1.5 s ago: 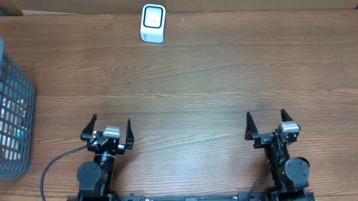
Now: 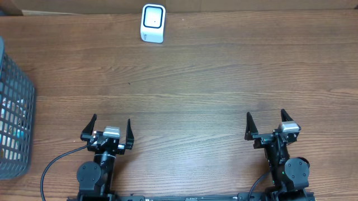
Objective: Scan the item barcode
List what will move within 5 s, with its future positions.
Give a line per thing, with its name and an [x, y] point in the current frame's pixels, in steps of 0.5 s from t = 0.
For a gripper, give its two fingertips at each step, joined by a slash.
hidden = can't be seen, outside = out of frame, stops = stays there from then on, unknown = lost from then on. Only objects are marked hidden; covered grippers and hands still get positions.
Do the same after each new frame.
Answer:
robot's left gripper: [96, 116]/[127, 120] [96, 116]/[127, 120] [93, 112]/[125, 114] [100, 74]/[133, 77] [77, 44]/[109, 39] outside outside outside/[10, 109] [1, 132]/[18, 113] [8, 129]/[17, 120] [3, 117]/[3, 116]

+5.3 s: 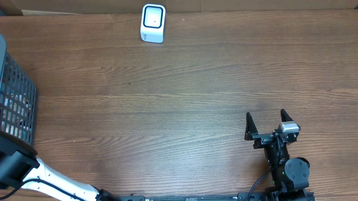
crinkled teal packet: hidden hidden hidden hidden [95, 67] [126, 84] [156, 102] stops
robot's left gripper: outside outside outside outside [67, 65]/[67, 65] [154, 105]/[154, 105] [142, 88]/[168, 90] outside/[27, 58] outside [6, 134]/[19, 116] [4, 132]/[20, 115]

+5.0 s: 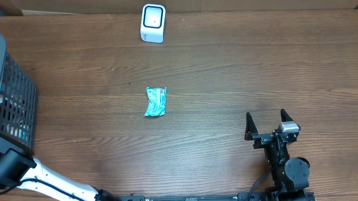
brown and cream snack bag: [11, 118] [8, 116] [37, 101] [87, 79] [123, 83] [134, 93] stops
robot's left gripper: [4, 132]/[20, 115] [11, 125]/[12, 125] outside [62, 54]/[62, 54] [137, 97]/[139, 96] [130, 87]/[149, 77] [28, 56]/[60, 37] outside outside/[2, 114] [16, 144]/[23, 131] [14, 134]/[14, 133]

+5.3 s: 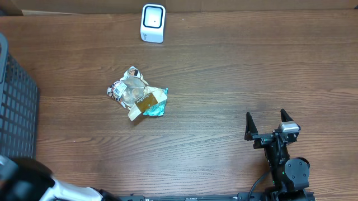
teal tissue pack: hidden [66, 75] [174, 107] [182, 117] stops
robot's left gripper: outside [80, 56]/[80, 56] [184, 101]/[184, 101] [171, 82]/[188, 86] outside/[6, 60] outside outside outside outside outside outside

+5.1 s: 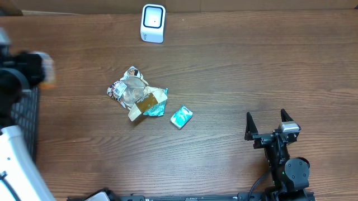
grey plastic basket: [16, 111] [16, 111] [16, 111] [16, 111] [16, 111] [16, 112] [17, 116] [17, 119] [17, 123] stops
orange tissue pack: [44, 70] [137, 104] [162, 124] [162, 130] stops
robot's left gripper: [46, 59]/[46, 59] [148, 98]/[148, 98] [163, 113]/[177, 115] [140, 83]/[169, 85] [18, 77]/[52, 57] outside outside outside outside outside outside

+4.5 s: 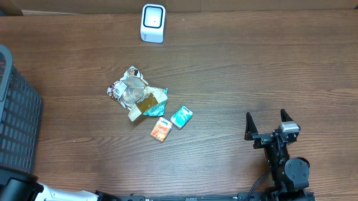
jar with green lid: hidden hidden hidden hidden hidden hidden hidden hidden [187, 74] [191, 82] [194, 82]
robot's left gripper: outside outside outside outside outside outside [14, 55]/[36, 43] [127, 52]/[147, 52] [178, 71]/[194, 76] [182, 74]/[197, 79] [182, 68]/[208, 74]

